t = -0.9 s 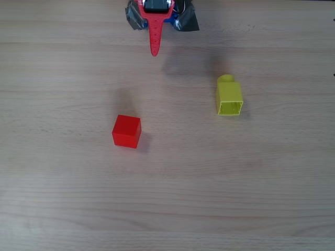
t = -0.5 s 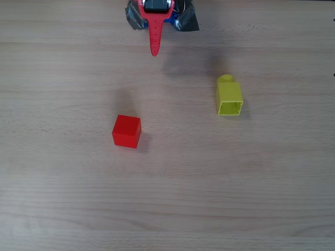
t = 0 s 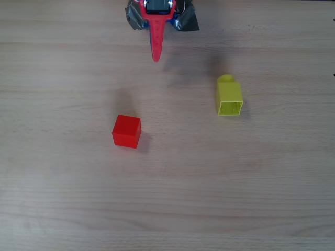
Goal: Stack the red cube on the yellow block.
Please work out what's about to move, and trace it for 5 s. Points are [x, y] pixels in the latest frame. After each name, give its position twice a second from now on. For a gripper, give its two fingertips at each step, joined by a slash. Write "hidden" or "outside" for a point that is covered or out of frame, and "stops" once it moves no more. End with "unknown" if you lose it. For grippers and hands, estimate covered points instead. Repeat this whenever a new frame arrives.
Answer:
red cube: [127, 131] [127, 131] [127, 131] [127, 131] [127, 131] [127, 131] [127, 131] [127, 131] [127, 125] [127, 123] [174, 84]
gripper: [156, 57]/[157, 60] [169, 62]/[182, 78] [164, 84]/[172, 107] [133, 100]/[118, 127] [120, 111]/[101, 143] [123, 107]/[105, 141] [131, 109]/[116, 144] [130, 117]/[116, 153] [132, 122]/[121, 153] [132, 126]/[127, 139] [168, 91]/[171, 98]

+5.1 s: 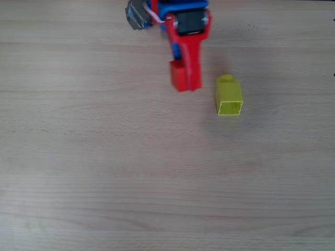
red cube: [186, 75] [213, 58] [225, 68] [232, 74] [236, 77] [234, 79] [234, 81] [237, 86] [240, 90] stops
gripper: [183, 84]/[189, 91] [209, 66]/[220, 71] [216, 76]/[228, 83] [227, 80]/[240, 87] [228, 83]/[241, 91] [229, 85]/[241, 92] [228, 87]/[241, 95] [226, 86]/[257, 106] [212, 88]/[238, 112] [196, 92]/[213, 115] [156, 70]/[156, 70]

